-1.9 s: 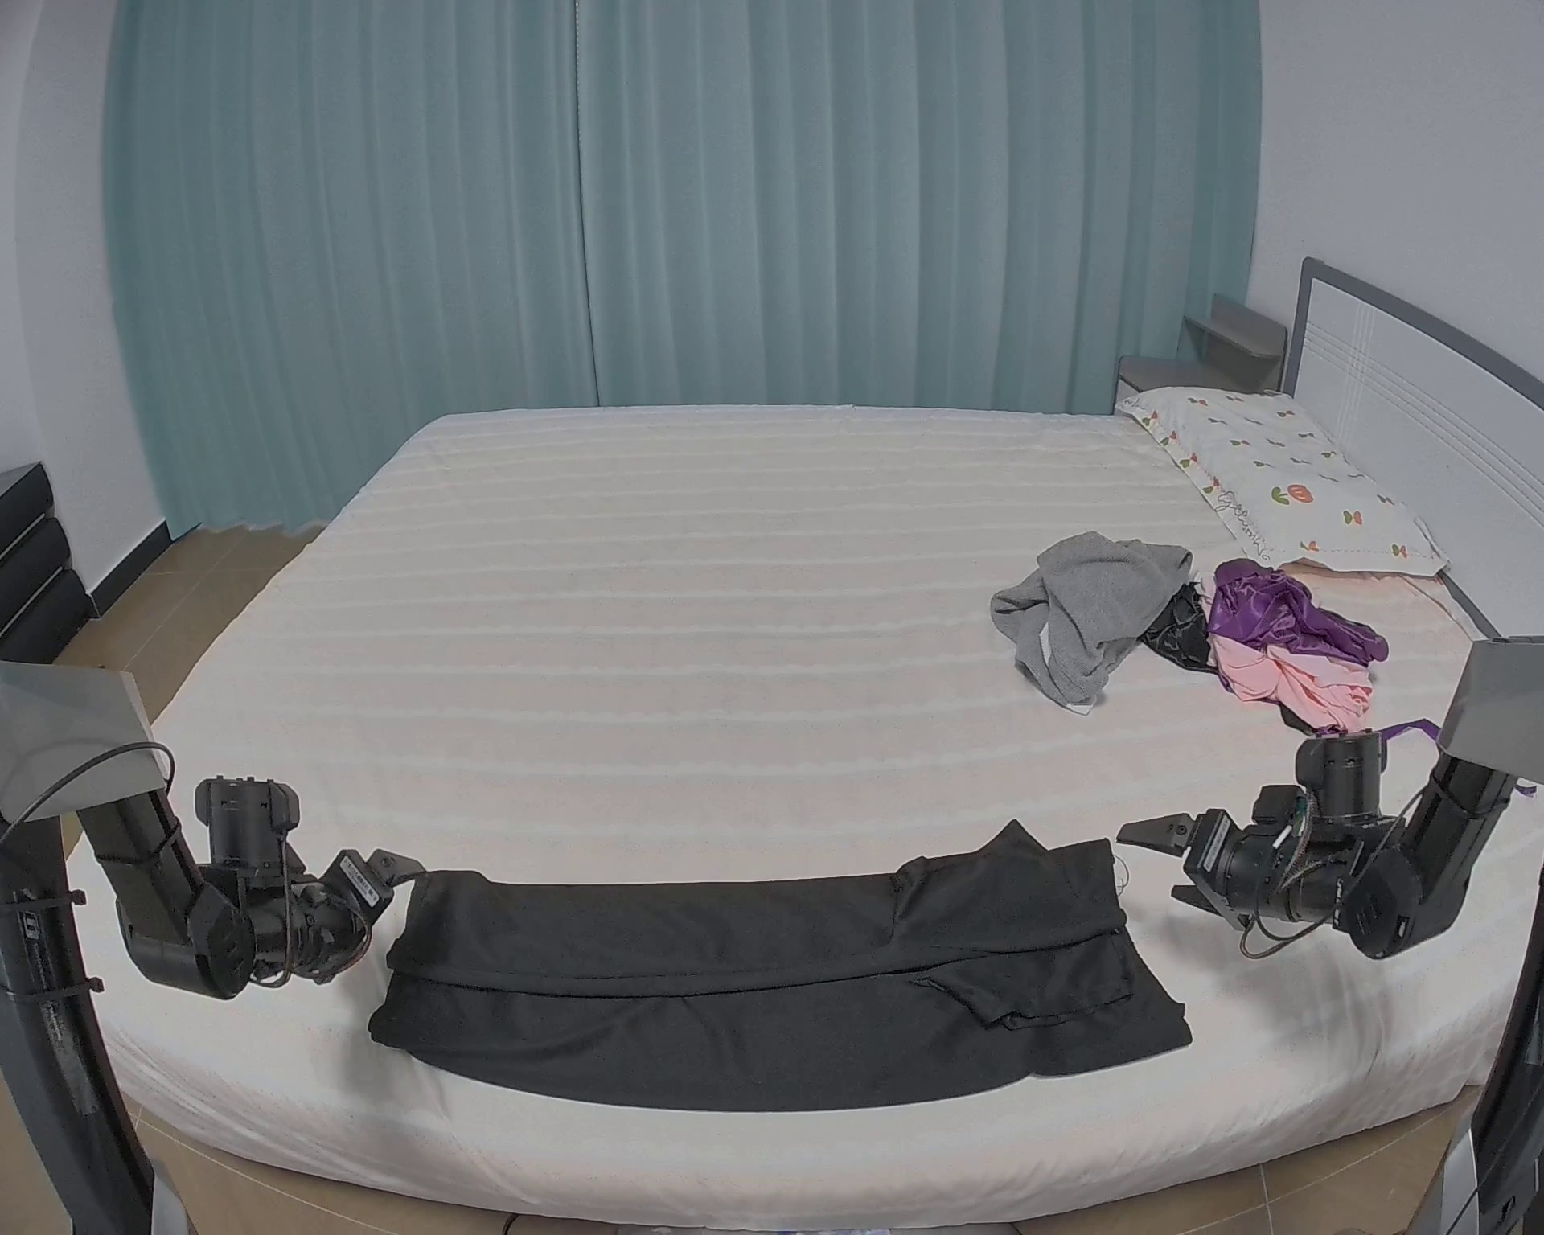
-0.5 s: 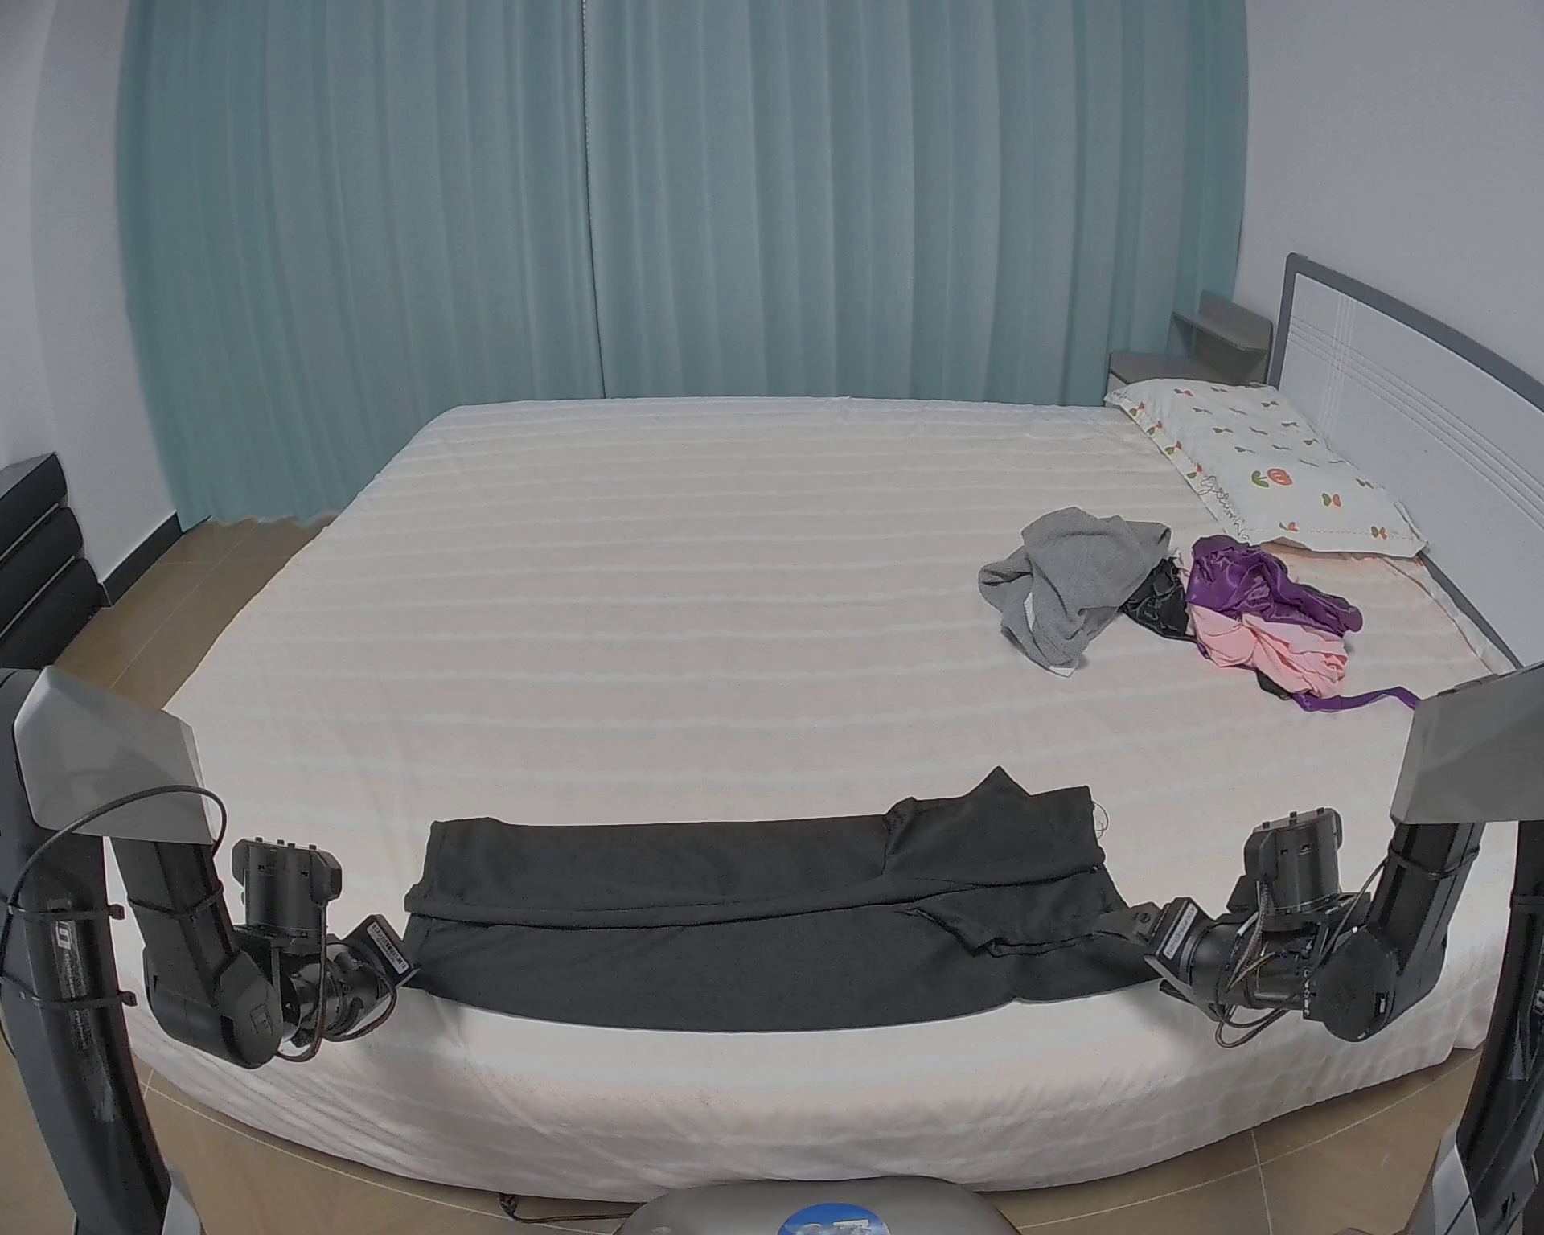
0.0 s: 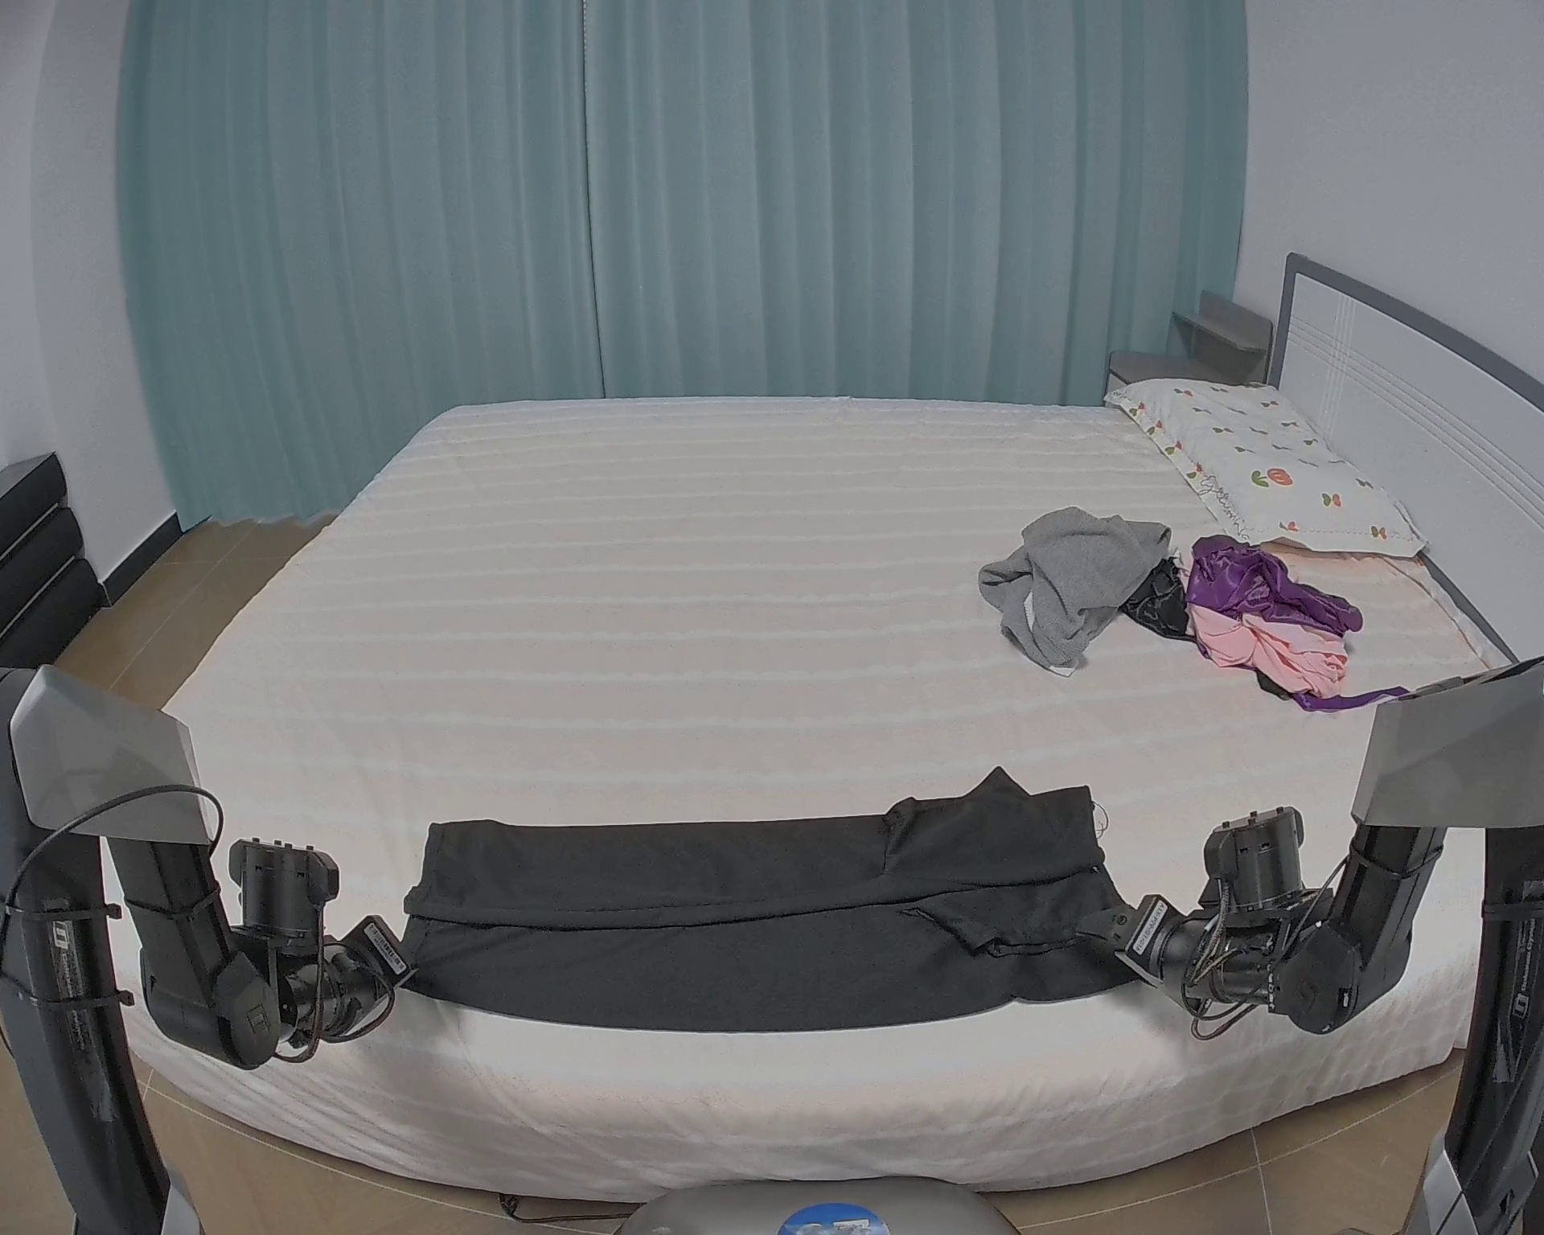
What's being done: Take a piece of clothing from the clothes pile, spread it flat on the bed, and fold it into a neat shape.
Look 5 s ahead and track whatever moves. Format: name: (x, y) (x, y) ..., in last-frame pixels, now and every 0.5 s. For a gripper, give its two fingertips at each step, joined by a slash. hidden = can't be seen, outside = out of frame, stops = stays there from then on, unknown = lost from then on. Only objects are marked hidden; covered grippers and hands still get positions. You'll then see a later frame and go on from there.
black garment: (787, 912) (787, 909) (787, 905) (789, 929) (791, 946) stops
robot's left gripper: (394, 971)/(398, 968) (385, 959)/(389, 955) (365, 950)/(369, 947) (363, 985)/(367, 982) (340, 1028)/(406, 983) (332, 971)/(402, 907) (392, 960)/(465, 894) (427, 922)/(431, 919) (413, 880)/(417, 876) (408, 868)/(412, 864) (403, 842)/(407, 839)
robot's right gripper: (1085, 927)/(1144, 974) (1127, 945)/(1131, 948) (1148, 939)/(1151, 942) (1157, 981)/(1161, 984) (1126, 998)/(1166, 1017) (1136, 899)/(1202, 954) (1130, 882)/(1194, 940) (1127, 862)/(1188, 925) (1064, 864)/(1134, 924) (1067, 881)/(1096, 905) (1084, 848)/(1088, 852)

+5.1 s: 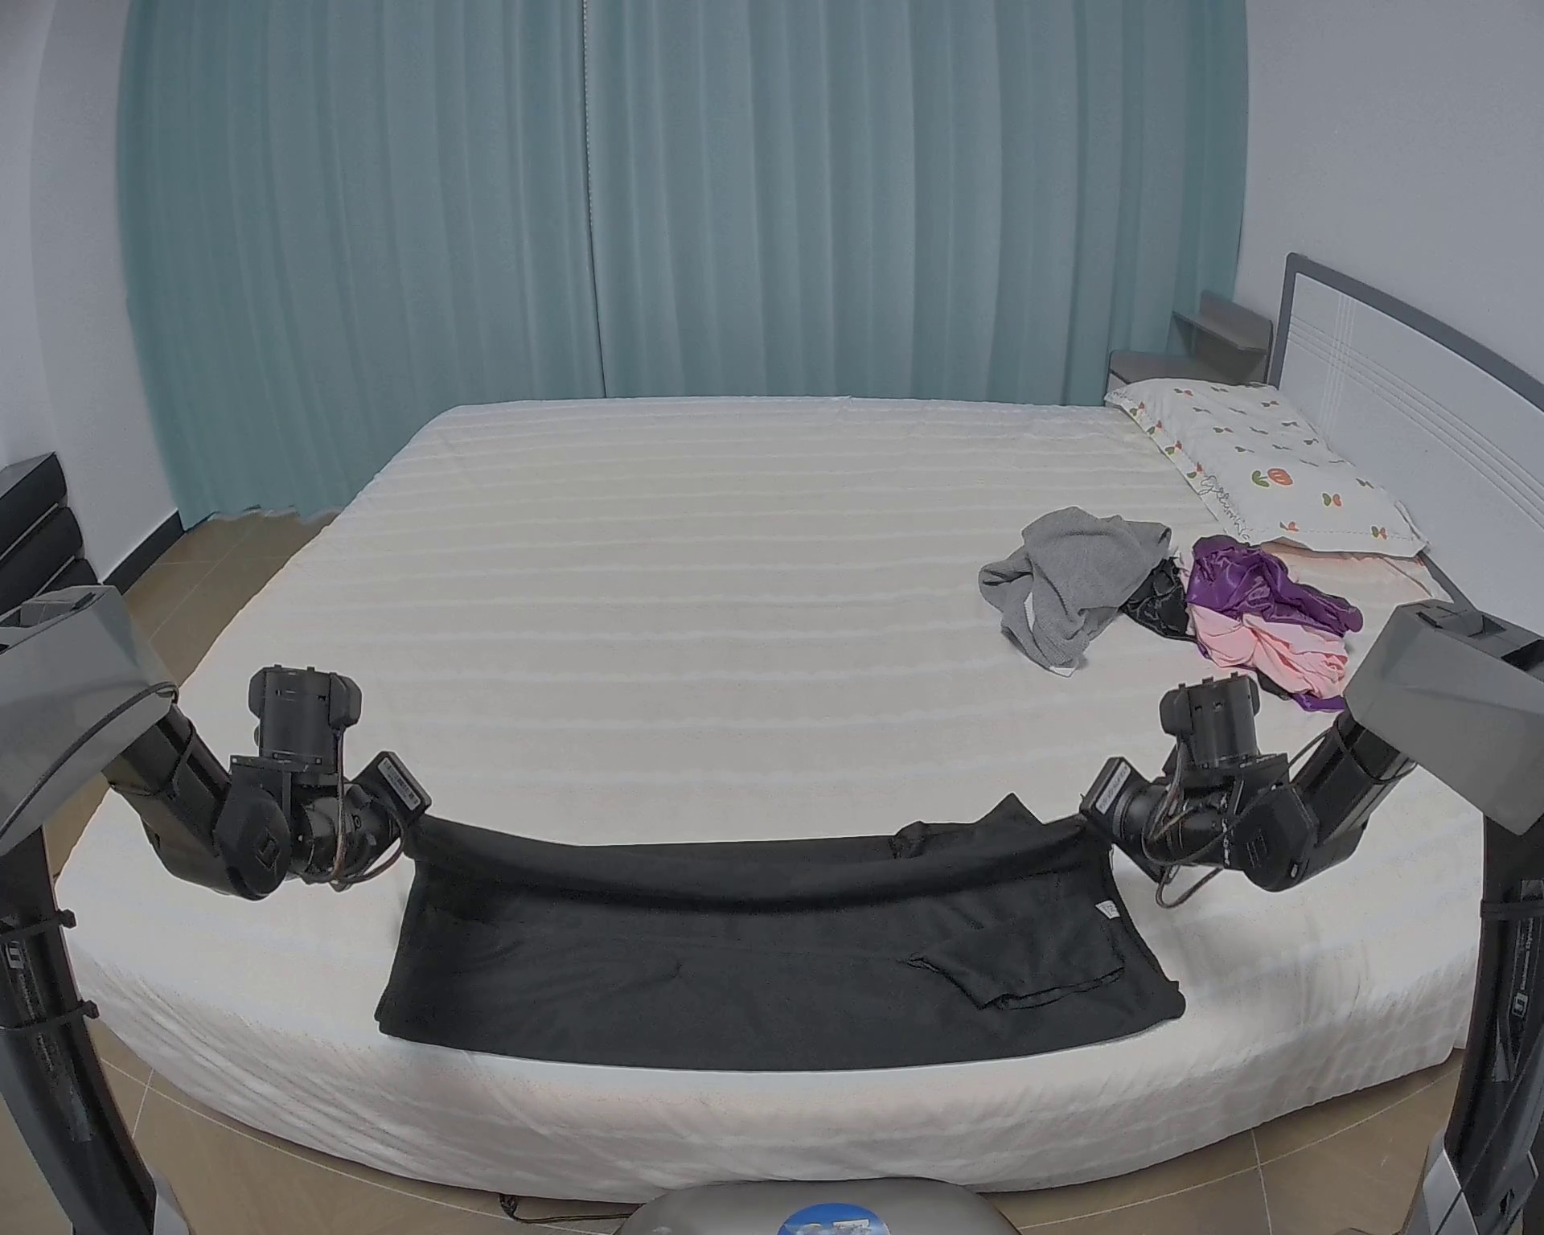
black garment: (782, 941) (768, 911) (778, 929) (788, 944) stops
robot's left gripper: (403, 821)/(406, 817) (401, 731)/(405, 727) (393, 832)/(396, 829) (397, 891)/(401, 888) (400, 912)/(405, 908) (376, 937)/(436, 890) (385, 866)/(455, 805) (431, 852)/(447, 840) (415, 857)/(418, 854) stops
robot's right gripper: (1083, 820)/(1086, 824) (1085, 730)/(1089, 734) (1096, 814)/(1100, 817) (1104, 855)/(1107, 858) (1106, 873)/(1110, 875) (1081, 860)/(1129, 891) (1080, 797)/(1145, 851) (1075, 791)/(1137, 846) (1063, 787)/(1127, 841) (1051, 804)/(1103, 844) (1090, 826)/(1095, 829)

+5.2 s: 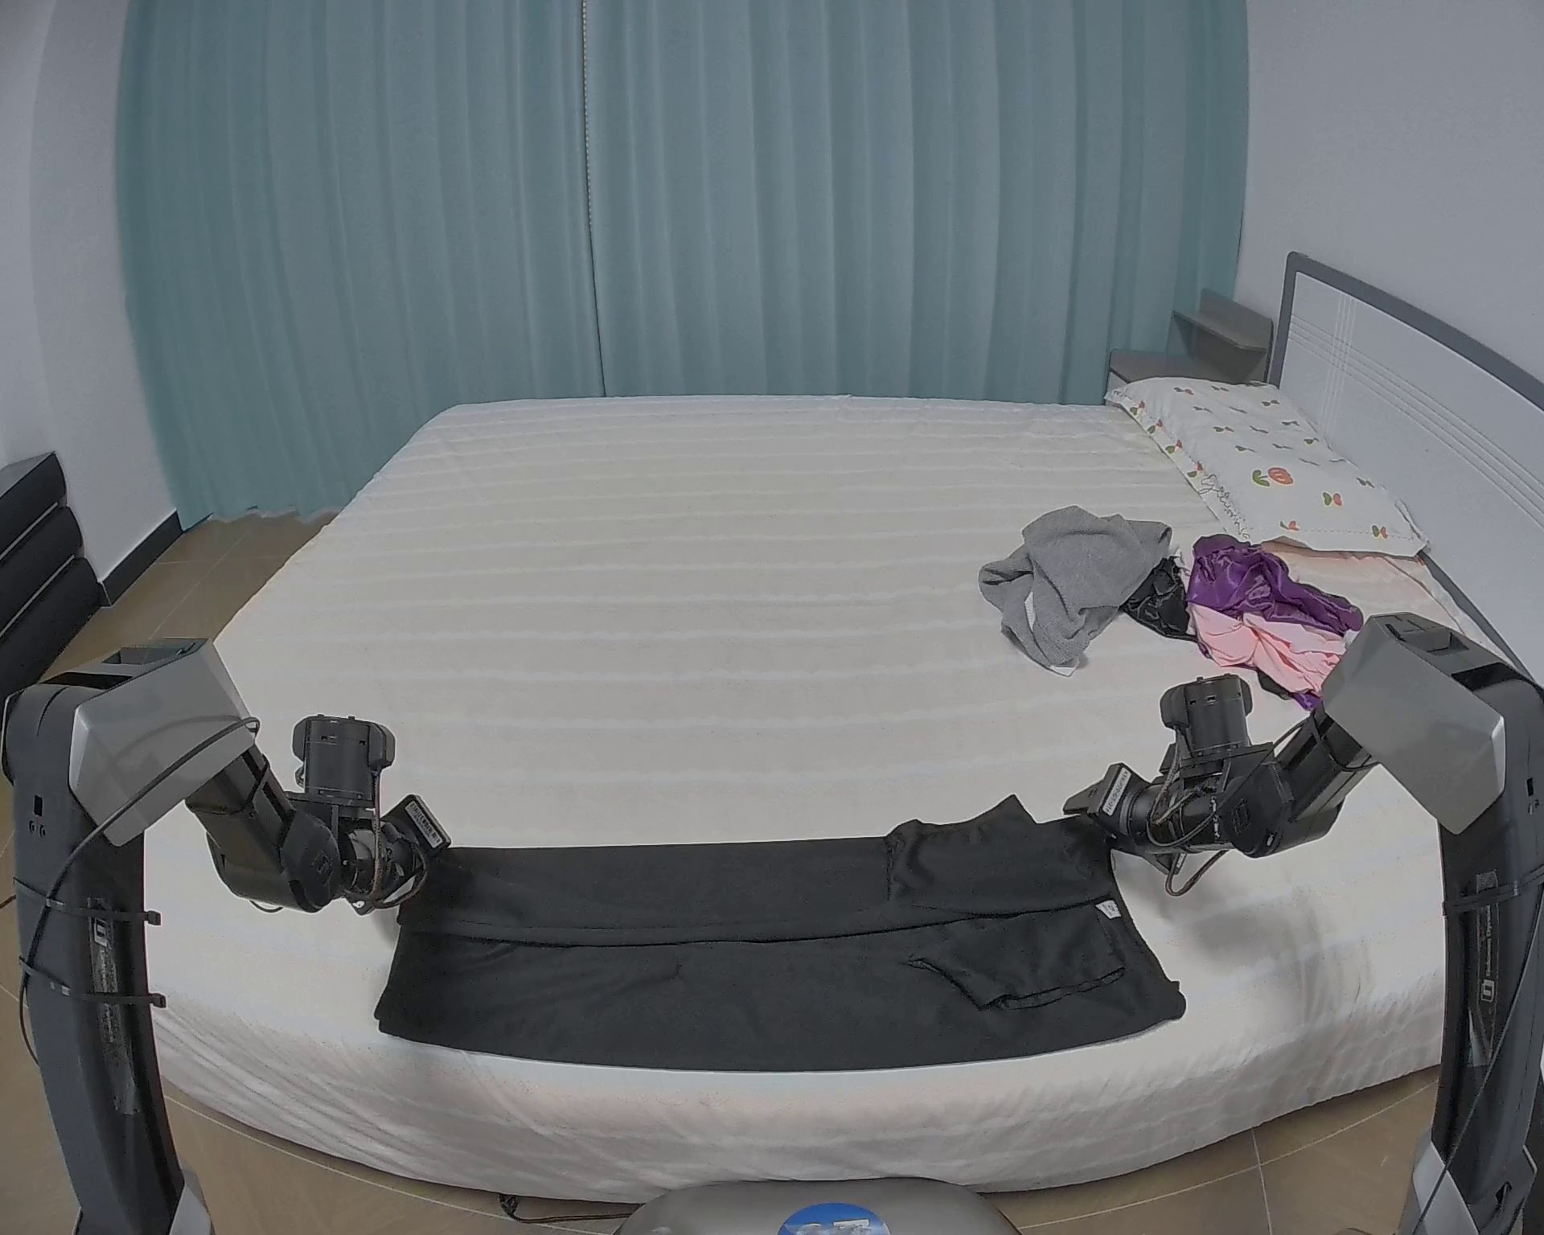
black garment: (791, 946) (791, 946) (791, 946) (791, 946) (789, 946) (789, 946) (788, 925) (779, 910) (740, 912) (683, 916) (634, 923)
robot's left gripper: (404, 867)/(435, 841) (403, 877)/(473, 821) (404, 904)/(487, 882) (425, 923)/(475, 912) (445, 917)/(452, 916) (444, 906)/(451, 904) (452, 889)/(459, 886) (473, 855)/(479, 851) (522, 819)/(529, 816) (605, 784)/(614, 781) (684, 808)/(692, 805)
robot's right gripper: (1072, 810)/(1115, 843) (1110, 820)/(1174, 876) (1147, 821)/(1199, 889) (1148, 830)/(1200, 898) (1148, 833)/(1199, 902) (1150, 831)/(1200, 901) (1156, 829)/(1205, 899) (1156, 831)/(1205, 901) (1151, 837)/(1201, 907) stops

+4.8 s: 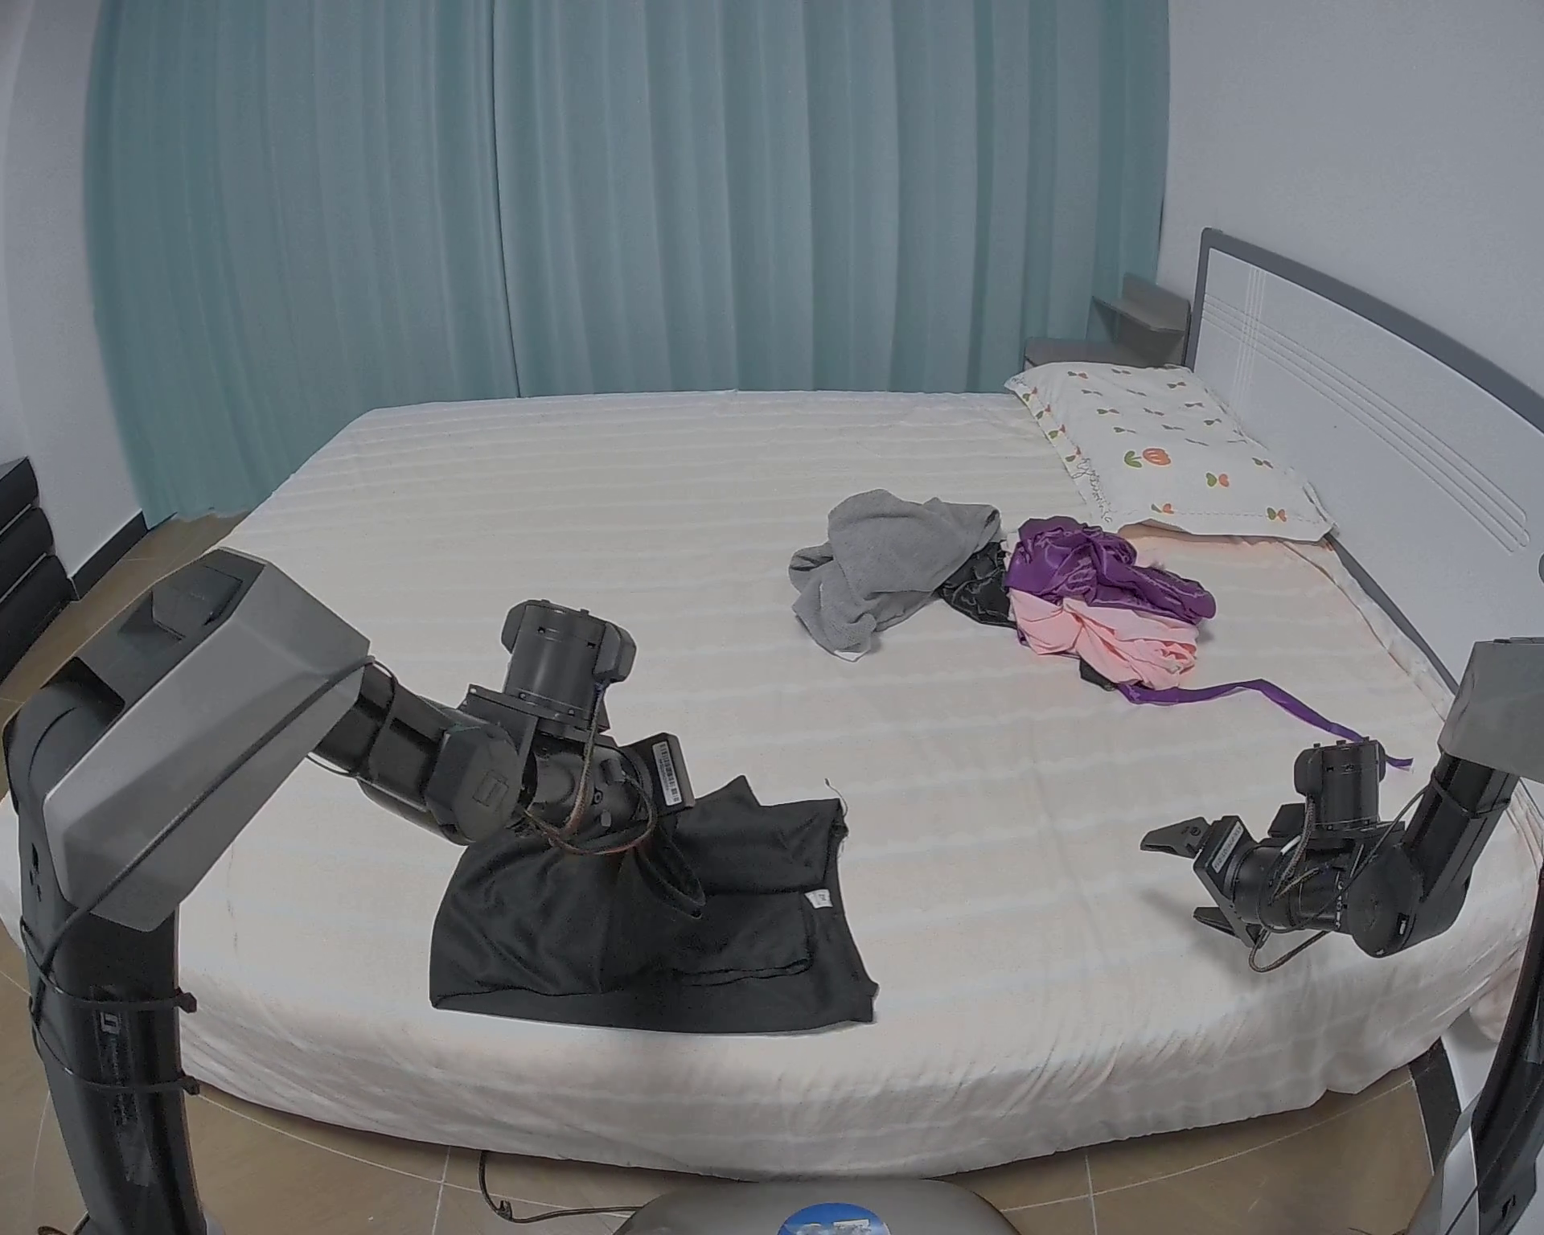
black garment: (649, 919) (613, 929) (615, 929) (615, 929) (625, 929) (724, 931) (791, 941) (799, 943) (825, 950) stops
robot's left gripper: (664, 801)/(672, 799) (713, 821)/(722, 818) (677, 844)/(771, 810) (582, 851)/(673, 786) (540, 895)/(608, 813) (511, 894)/(574, 810) (509, 887)/(564, 796) stops
robot's right gripper: (1148, 844)/(1199, 913) (1143, 847)/(1194, 915) (1127, 849)/(1181, 916) (1000, 854)/(1070, 905) (872, 874)/(958, 904) (866, 896)/(954, 915) (882, 921)/(972, 929) (884, 916)/(973, 924) (908, 919)/(996, 928) (947, 940)/(974, 942) (988, 933)/(993, 933)

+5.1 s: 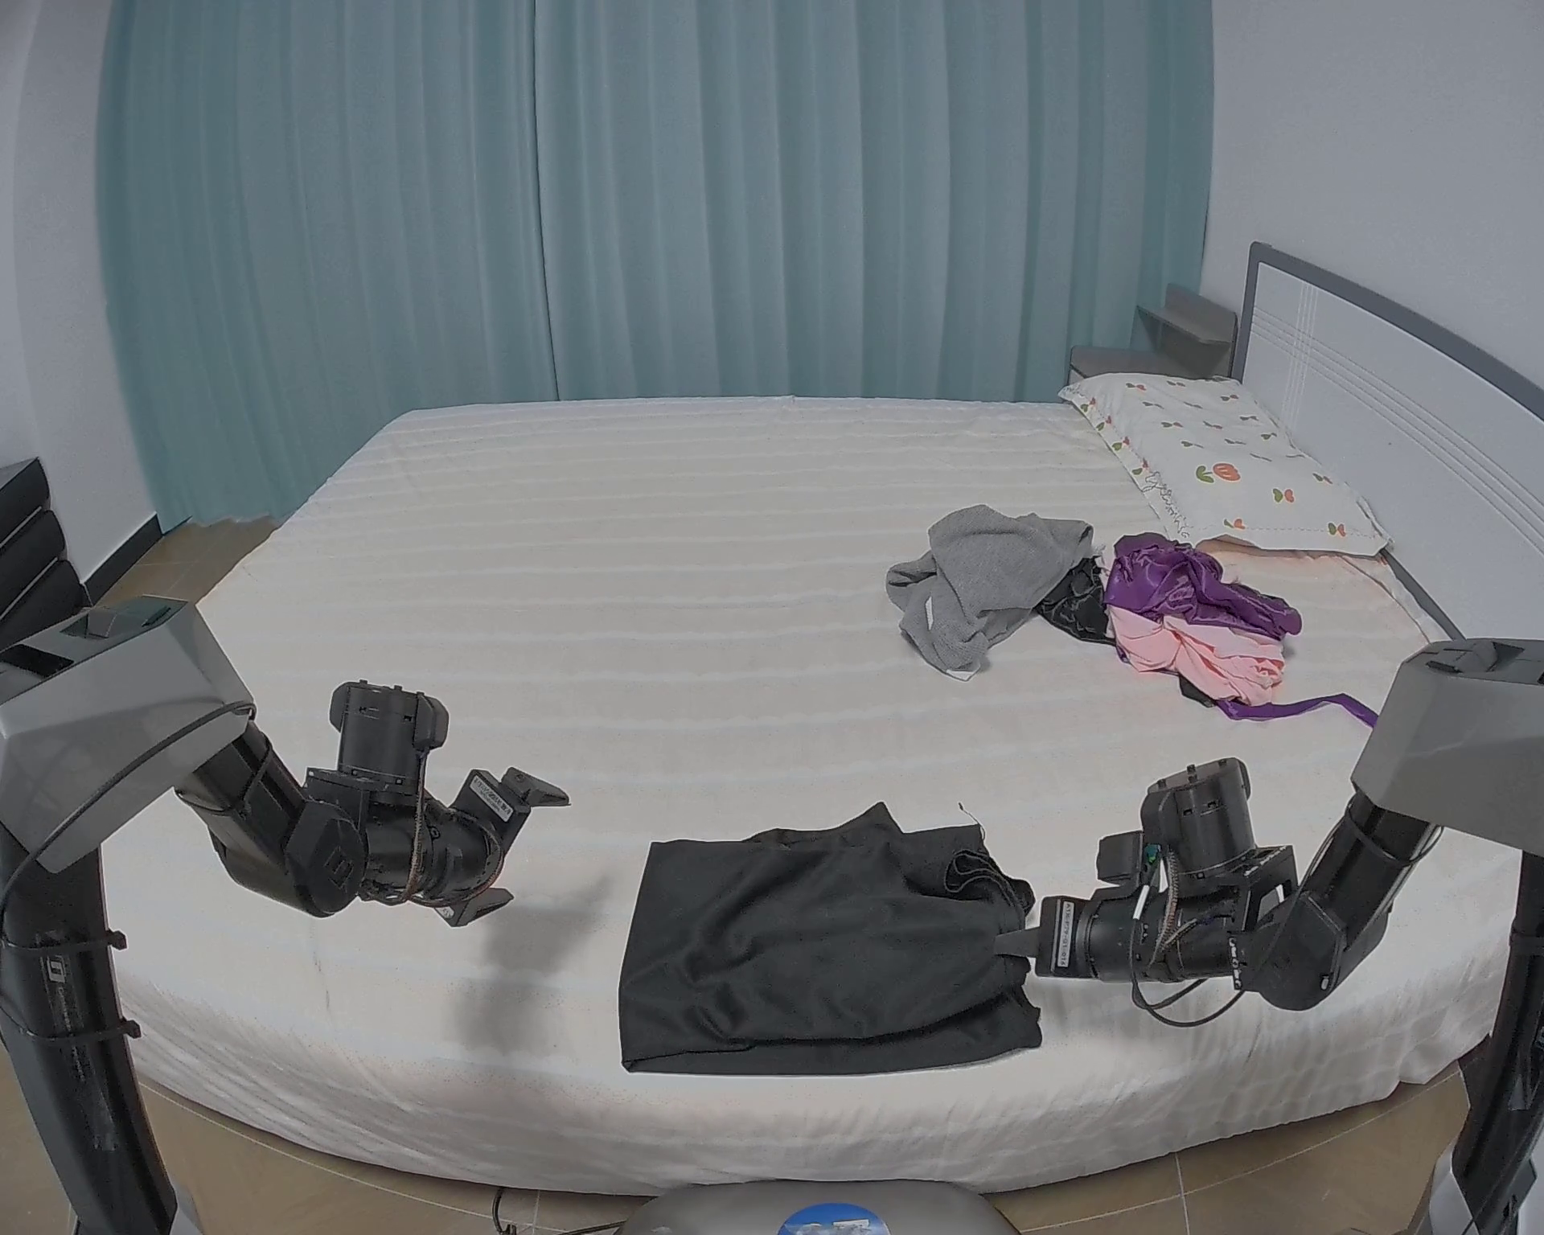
robot's left gripper: (510, 894)/(563, 803) (510, 893)/(564, 802) (509, 892)/(563, 801) (509, 890)/(563, 800) (511, 890)/(565, 799) (511, 890)/(565, 800) (511, 890)/(565, 799) (511, 890)/(565, 799) (511, 890)/(565, 799) (511, 890)/(566, 799) (558, 874)/(627, 796)
robot's right gripper: (999, 944)/(1004, 945) (989, 966)/(1053, 968) (942, 884)/(1026, 898) (987, 862)/(994, 863) (998, 846)/(1025, 854) (978, 929)/(1060, 943) (987, 983)/(1018, 985) (1029, 995)/(1034, 995) (1032, 1013)/(1054, 1012) (1001, 926)/(1082, 933) (986, 832)/(1061, 860)

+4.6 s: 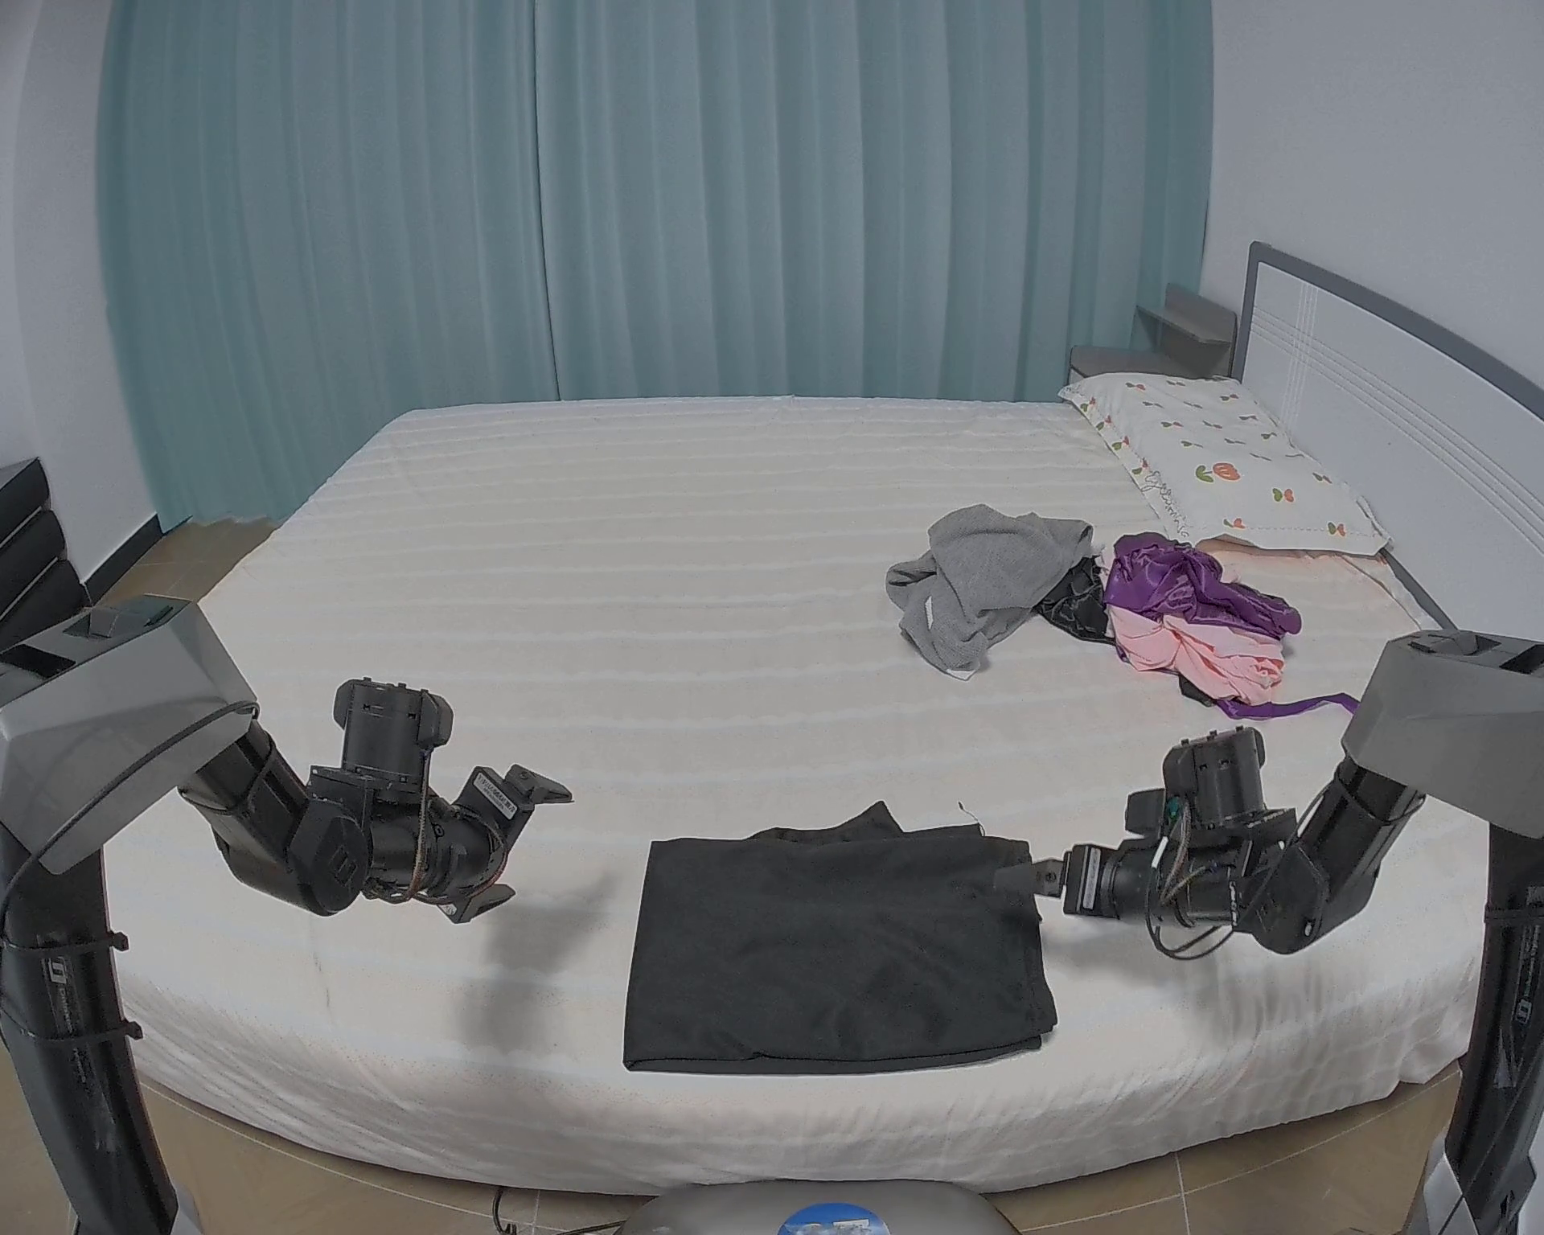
robot's left gripper: (511, 890)/(566, 800) (576, 859)/(648, 785) (626, 852)/(711, 799) (654, 840)/(659, 837) (637, 836)/(642, 833) (633, 840)/(643, 833) (591, 859)/(668, 800) (557, 862)/(616, 782) (545, 853)/(602, 771) (545, 852)/(602, 770) (547, 882)/(615, 809)
robot's right gripper: (1000, 885)/(1079, 899) (983, 833)/(1058, 862) (972, 831)/(1045, 863) (982, 838)/(1012, 852) (1002, 822)/(1006, 824) (976, 810)/(1025, 833) (984, 855)/(1060, 889) (996, 953)/(1077, 977) (1031, 987)/(1036, 988) (1028, 985)/(1050, 990) (1050, 917)/(1122, 962)

